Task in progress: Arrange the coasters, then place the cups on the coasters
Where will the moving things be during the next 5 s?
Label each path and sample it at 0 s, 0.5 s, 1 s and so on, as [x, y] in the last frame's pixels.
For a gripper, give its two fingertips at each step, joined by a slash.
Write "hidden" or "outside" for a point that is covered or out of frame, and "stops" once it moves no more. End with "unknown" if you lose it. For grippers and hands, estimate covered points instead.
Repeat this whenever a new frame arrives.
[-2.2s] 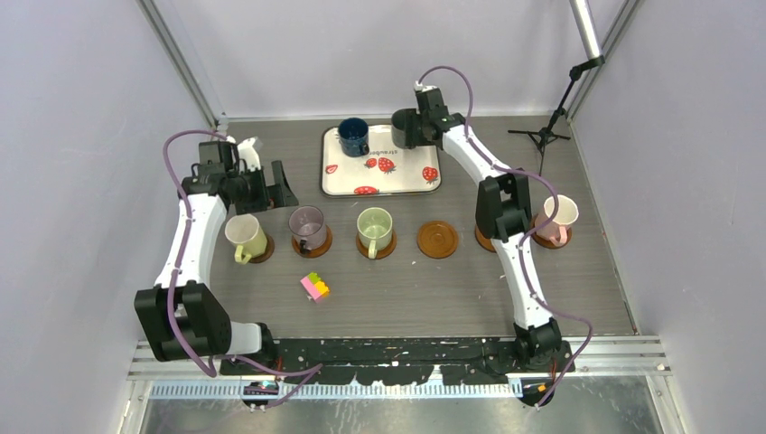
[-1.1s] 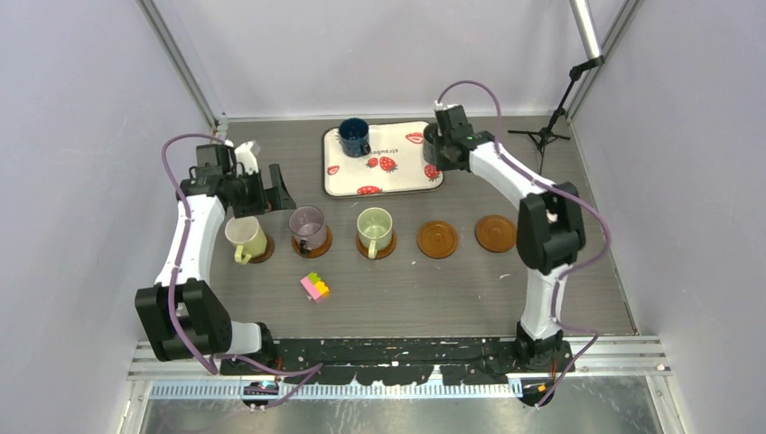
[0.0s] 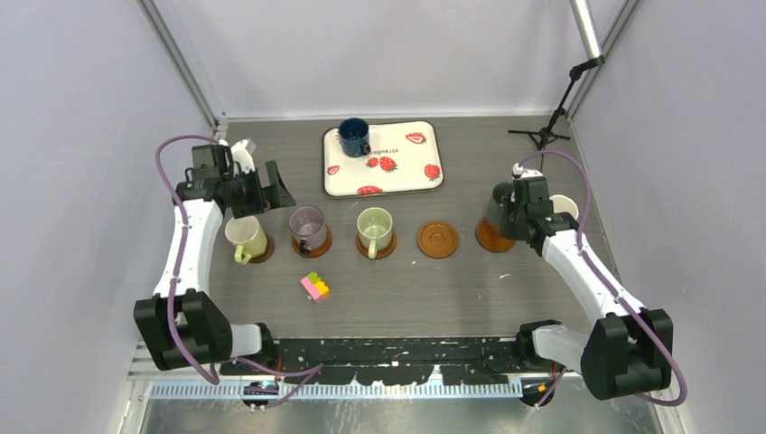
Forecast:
dark green mug: [503, 205] [500, 216] [499, 221] stops
robot's right gripper: [503, 229]/[509, 230] [501, 239]/[507, 239] [499, 243]/[505, 243] [496, 240]/[507, 241] [497, 239]/[511, 240] [500, 232]/[513, 232] [502, 238]/[516, 237] [489, 208]/[520, 202] [413, 156]/[437, 149] [371, 163]/[392, 156] [365, 154]/[374, 151]

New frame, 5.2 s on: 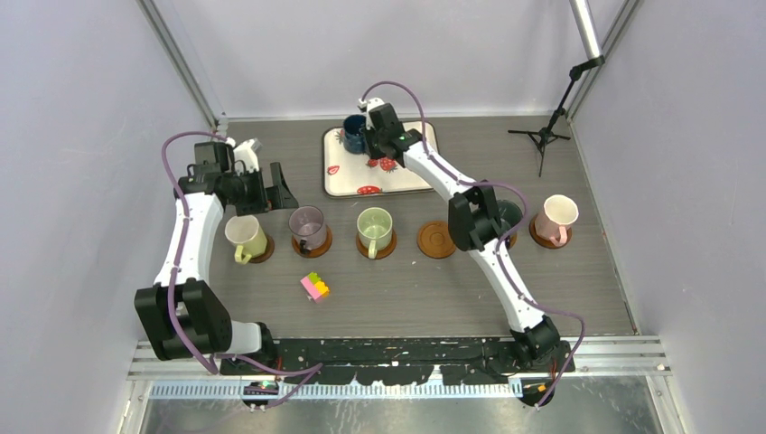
dark blue mug: [358, 134] [368, 141] [378, 148] [390, 154] [408, 156] [438, 164] [439, 207] [443, 221] [441, 227] stops
robot's left gripper: [268, 209]/[297, 203] [267, 210]/[296, 204] [267, 210]/[296, 204] [266, 211]/[296, 205] [266, 210]/[295, 205] [263, 210]/[294, 205] [257, 205]/[289, 200] [260, 194]/[293, 191] [259, 194]/[293, 192] stops
robot's right gripper: [369, 152]/[372, 151] [392, 167]/[395, 166] [388, 170]/[402, 165] [394, 171]/[398, 169] [410, 174]/[415, 172] [440, 183]/[446, 183] [443, 224]/[448, 224] [443, 237]/[448, 237] [440, 246]/[445, 245] stops

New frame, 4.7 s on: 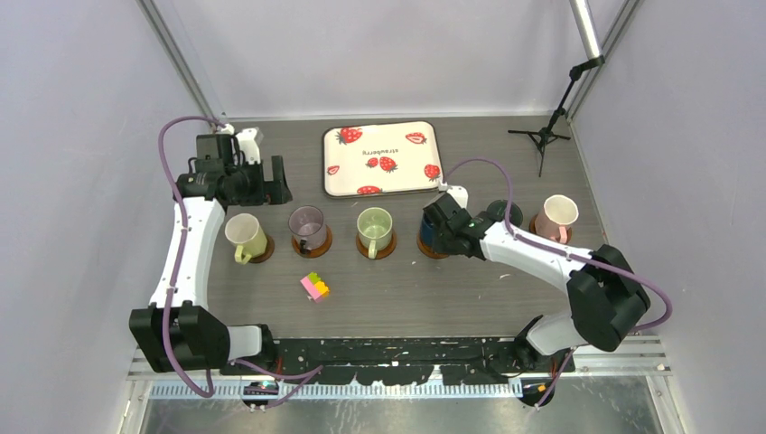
robot's left gripper: [257, 197]/[291, 196] [254, 197]/[289, 196] [254, 197]/[289, 196] [254, 197]/[289, 196] [254, 197]/[289, 196] [254, 197]/[289, 196] [255, 201]/[290, 201] [296, 213]/[324, 229] [332, 234]/[349, 249] [348, 244]/[357, 251] [355, 246]/[366, 254]
robot's right gripper: [435, 247]/[441, 247] [439, 251]/[445, 251] [441, 253]/[447, 253] [437, 256]/[449, 256] [435, 258]/[447, 258] [432, 256]/[451, 255] [439, 258]/[469, 250] [443, 225]/[473, 222] [454, 207]/[484, 209] stops

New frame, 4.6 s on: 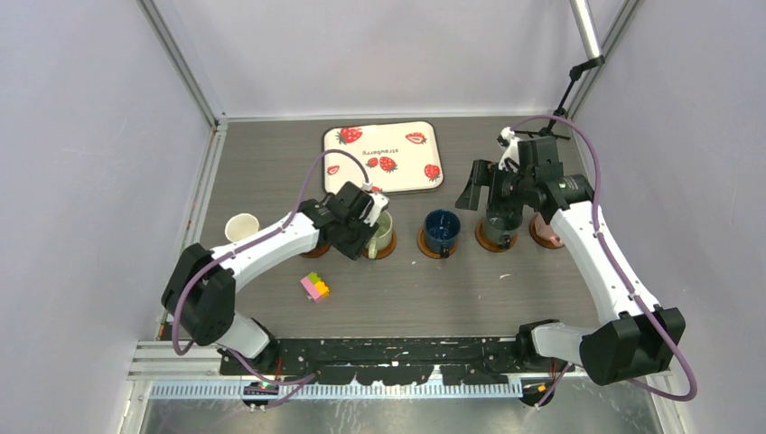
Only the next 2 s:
robot's left gripper: [351, 247]/[360, 254] [356, 245]/[368, 253] [354, 240]/[373, 255] [307, 196]/[335, 209] [251, 188]/[282, 190]
robot's right gripper: [458, 204]/[486, 208] [458, 203]/[486, 208] [457, 204]/[485, 209] [464, 176]/[491, 179] [505, 165]/[529, 175]

